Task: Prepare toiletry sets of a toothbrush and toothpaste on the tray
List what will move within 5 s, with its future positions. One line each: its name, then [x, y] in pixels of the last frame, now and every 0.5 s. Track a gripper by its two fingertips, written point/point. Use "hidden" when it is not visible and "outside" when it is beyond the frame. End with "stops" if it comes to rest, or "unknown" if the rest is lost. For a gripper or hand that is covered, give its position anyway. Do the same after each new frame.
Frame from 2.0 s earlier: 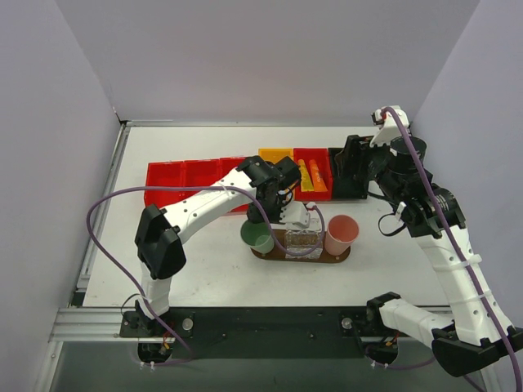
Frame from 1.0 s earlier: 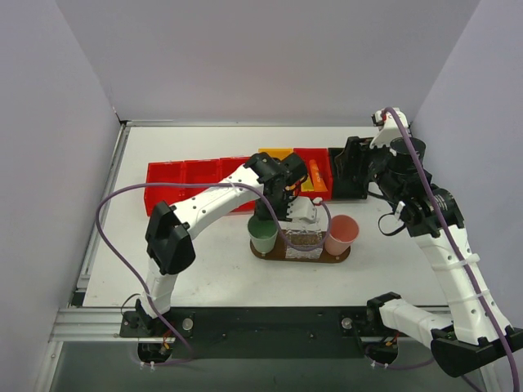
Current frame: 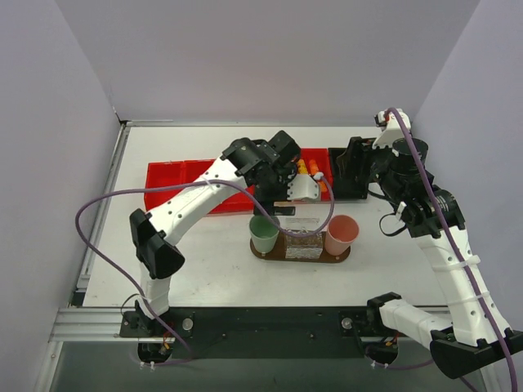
orange toothpaste tube: [317, 176] [317, 176] [317, 176] [317, 176] [317, 176] [317, 176] [318, 176] [319, 176] [319, 176] [318, 169] [311, 152]
robot's left gripper: [269, 186]/[268, 214] [241, 147]/[253, 175] [252, 145]/[269, 164] [236, 147]/[254, 164] [229, 143]/[248, 162] [228, 149]/[246, 167] [228, 150]/[247, 169] [225, 152]/[244, 170] [227, 151]/[245, 170] [229, 148]/[247, 167] [247, 147]/[262, 163]
robot's right gripper: [340, 159]/[362, 157] [333, 157]/[354, 153] [317, 155]/[333, 151] [310, 159]/[323, 156] [310, 172]/[322, 168] [312, 179]/[322, 175] [313, 181]/[322, 178] [315, 183]/[321, 181] [317, 182]/[319, 181] [317, 175]/[318, 175] [313, 157]/[314, 156]

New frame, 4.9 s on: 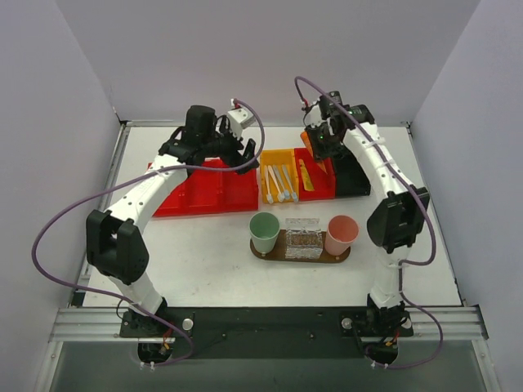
orange toothpaste tube: [315, 153] [289, 145] [276, 155] [275, 161] [275, 163] [271, 173] [256, 159] [254, 158] [253, 159] [254, 161] [258, 163]
robot's left gripper: [243, 147]/[259, 164] [265, 137]/[274, 151] [268, 133]/[274, 146] [268, 141]/[271, 150] [269, 147]/[270, 153] [266, 155]/[267, 159] [242, 141]/[244, 143] [240, 140]/[241, 141] [240, 142]/[241, 143] [240, 144]/[241, 146] [228, 131]/[237, 151]
robot's right gripper: [315, 161]/[317, 160] [291, 156]/[292, 155] [278, 167]/[279, 166] [277, 172]/[277, 172] [276, 174]/[277, 174] [276, 172]/[282, 168] [279, 177]/[286, 172] [271, 179]/[279, 173] [266, 175]/[269, 172] [266, 175]/[266, 175] [276, 182]/[276, 182]

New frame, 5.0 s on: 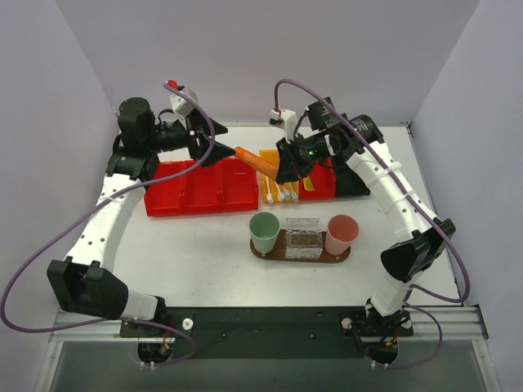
orange toothpaste tube: [258, 163] [265, 170] [266, 170] hidden hidden [277, 157] [281, 155] [282, 162] [284, 166] [288, 170] [305, 179]
robot's left gripper: [227, 129]/[236, 150] [248, 149]/[252, 182] [258, 155]/[258, 187] [268, 161]/[268, 178] [269, 169]/[269, 177] [270, 155]/[272, 161] [287, 159]/[289, 164] [292, 165]/[294, 171] [291, 166]/[293, 171] [288, 162]/[293, 177] [279, 161]/[286, 183]
robot's right gripper: [277, 182]/[277, 182] [277, 184]/[277, 184] [277, 185]/[277, 185] [276, 186]/[276, 186] [279, 182]/[284, 179] [311, 164]/[321, 157] [299, 160]/[310, 153] [286, 159]/[293, 155] [288, 158]/[288, 158] [294, 159]/[295, 159] [310, 168]/[310, 167]

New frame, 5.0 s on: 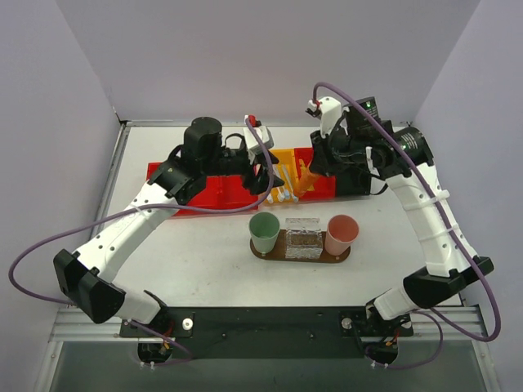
orange toothpaste tube: [306, 180] [314, 203] [316, 211] [316, 212] [315, 213] [315, 214] [314, 217] [313, 222] [311, 226] stops
robot's left gripper: [278, 161]/[285, 182] [256, 155]/[266, 176] [249, 158]/[259, 179] [248, 159]/[258, 181] [247, 160]/[258, 181] [247, 160]/[257, 181] [247, 162]/[257, 183] stops
robot's right gripper: [310, 169]/[311, 169] [315, 195]/[315, 194] [316, 202]/[316, 202] [314, 204]/[314, 204] [313, 205]/[313, 204] [313, 205]/[313, 205] [312, 209]/[312, 209] [311, 213]/[311, 213] [309, 216]/[310, 216] stops

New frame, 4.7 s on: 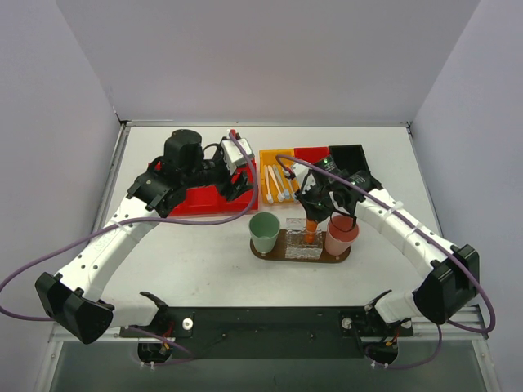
robot's left gripper: [245, 165]/[255, 186] [245, 165]/[255, 186] [245, 162]/[256, 185] [247, 148]/[261, 169] [232, 142]/[249, 159] [222, 145]/[239, 160] [223, 145]/[239, 160] [223, 148]/[238, 163] stops
robot's right gripper: [309, 218]/[309, 218] [307, 220]/[310, 216] [308, 214]/[320, 204] [310, 172]/[323, 164] [306, 161]/[317, 156] [309, 169]/[319, 165] [310, 171]/[320, 169] [306, 178]/[316, 176] [305, 181]/[315, 179] [304, 186]/[315, 184] [306, 189]/[314, 188]

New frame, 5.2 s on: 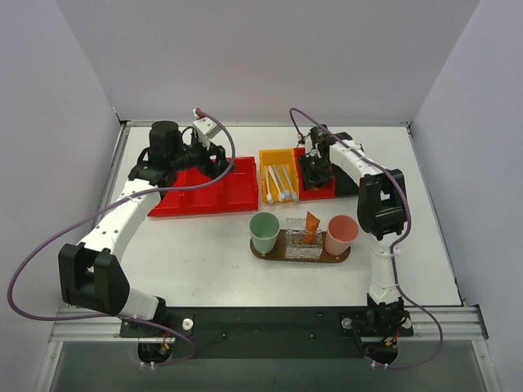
yellow toothpaste tube: [308, 176] [306, 175] [305, 176] [305, 176] [305, 176] [303, 175] [306, 173] [307, 171] [310, 157] [302, 143] [284, 146]
robot's left gripper: [221, 151]/[237, 166] [222, 151]/[237, 166] [222, 151]/[237, 166] [221, 152]/[236, 167] [221, 152]/[236, 168] [222, 155]/[236, 171] [222, 155]/[237, 171] [223, 156]/[237, 172] [224, 157]/[238, 173] [240, 144]/[251, 157] [258, 138]/[265, 145]
robot's right gripper: [306, 189]/[314, 188] [311, 182]/[311, 182] [308, 174]/[314, 172] [302, 180]/[311, 178] [301, 183]/[308, 182] [304, 182]/[304, 182] [307, 179]/[307, 179] [309, 176]/[309, 176] [313, 163]/[313, 163] [305, 149]/[305, 149] [281, 163]/[281, 163]

